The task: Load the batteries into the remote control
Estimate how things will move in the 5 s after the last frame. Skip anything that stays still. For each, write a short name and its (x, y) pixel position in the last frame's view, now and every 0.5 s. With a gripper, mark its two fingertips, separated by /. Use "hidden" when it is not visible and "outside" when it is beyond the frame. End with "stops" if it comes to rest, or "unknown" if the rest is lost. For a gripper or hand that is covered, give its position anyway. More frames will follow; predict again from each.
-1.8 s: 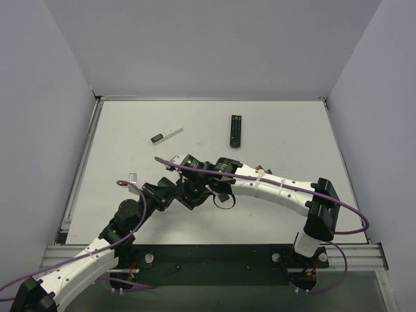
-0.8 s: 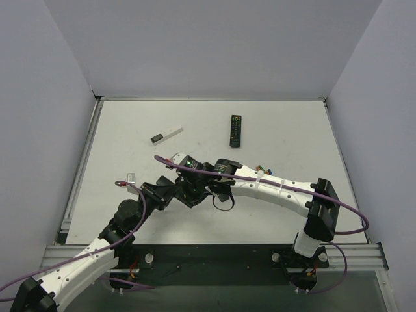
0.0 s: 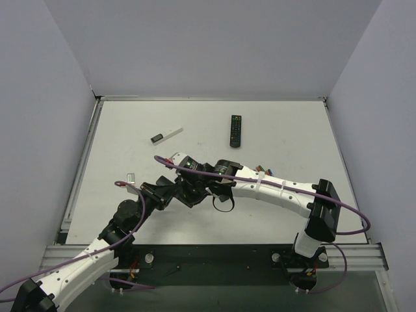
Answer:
robot's left gripper: (178, 186)/(178, 185) (178, 186)/(178, 185) (177, 186)/(177, 184) (178, 186)/(178, 185) (178, 186)/(178, 184) (177, 186)/(178, 184) (178, 186)/(178, 184) (183, 189)/(183, 188) (190, 187)/(190, 185) (186, 185)/(186, 184) (181, 183)/(181, 182)
robot's right gripper: (189, 199)/(189, 199) (188, 200)/(189, 199) (189, 199)/(189, 199) (189, 199)/(189, 198) (188, 198)/(189, 198) (188, 199)/(190, 197) (187, 199)/(195, 192) (198, 202)/(205, 184) (211, 214)/(210, 200) (193, 200)/(197, 193) (195, 202)/(198, 200)

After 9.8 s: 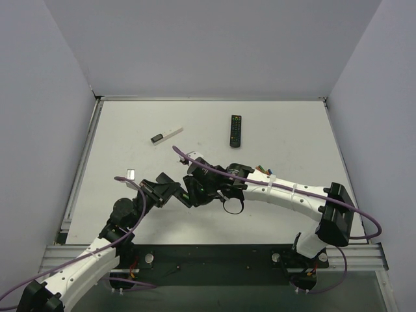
black remote with open battery compartment: (175, 190) (175, 189) (175, 189) (173, 186) (170, 183) (168, 180) (165, 178) (165, 178) (166, 179) (168, 181) (170, 182)
green battery: (186, 197) (186, 197) (186, 196) (184, 194) (181, 191) (179, 187) (176, 184) (176, 182) (178, 184) (181, 187) (183, 189)
robot's left gripper: (179, 184)/(179, 183) (180, 184)/(180, 182) (180, 183)/(181, 182) (180, 182)/(180, 181) (175, 176)/(175, 175) (171, 173)/(172, 172) (167, 170)/(167, 169) (167, 170)/(166, 168) (168, 173)/(168, 171) (170, 175)/(170, 173) (172, 176)/(172, 174)
robot's right gripper: (191, 202)/(194, 200) (189, 202)/(193, 199) (189, 202)/(191, 200) (187, 202)/(189, 201) (183, 196)/(185, 195) (180, 191)/(182, 191) (178, 186)/(180, 186) (178, 183)/(180, 183) (179, 186)/(182, 186) (184, 183)/(189, 183) (188, 181)/(195, 180)

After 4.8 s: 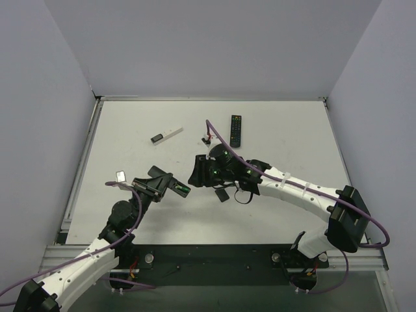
black remote with open battery compartment: (169, 181) (171, 183) (173, 184) (174, 185) (174, 187) (175, 190) stops
green battery: (183, 189) (183, 190) (184, 192) (185, 192) (195, 187) (221, 186) (237, 196) stops
robot's left gripper: (171, 175)/(171, 173) (173, 177)/(173, 175) (175, 178)/(175, 177) (176, 179)/(176, 177) (177, 180)/(178, 179) (177, 182)/(179, 182) (178, 186)/(180, 185) stops
robot's right gripper: (189, 182)/(195, 181) (190, 182)/(198, 177) (188, 196)/(191, 192) (188, 196)/(190, 194) (193, 195)/(193, 194) (236, 193)/(237, 193) (238, 202)/(239, 202) (240, 200)/(248, 198) (257, 159)/(261, 159) (259, 166)/(262, 165) (259, 168)/(261, 168)

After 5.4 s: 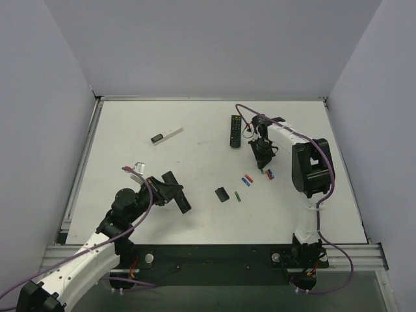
black remote with open battery compartment: (177, 192) (177, 192) (177, 187) (177, 184) (176, 183) (175, 182) (174, 182) (174, 182) (174, 181) (176, 181) (179, 181)
green battery: (261, 170) (253, 162) hidden hidden hidden hidden hidden hidden hidden hidden (185, 192)
robot's left gripper: (180, 186)/(182, 186) (181, 184)/(182, 183) (181, 178)/(182, 178) (181, 176)/(181, 176) (181, 176)/(181, 176) (179, 175)/(180, 175) (178, 174)/(178, 173) (178, 174)/(178, 173) (178, 174)/(178, 173) (180, 175)/(180, 175) (185, 175)/(186, 175)
robot's right gripper: (260, 168)/(260, 168) (238, 152)/(238, 151) (196, 173)/(196, 173) (184, 184)/(185, 184) (180, 187)/(181, 186) (179, 189)/(180, 189) (180, 191)/(180, 191) (178, 194)/(180, 192) (178, 196)/(183, 190) (180, 196)/(187, 186) (188, 206)/(190, 188)

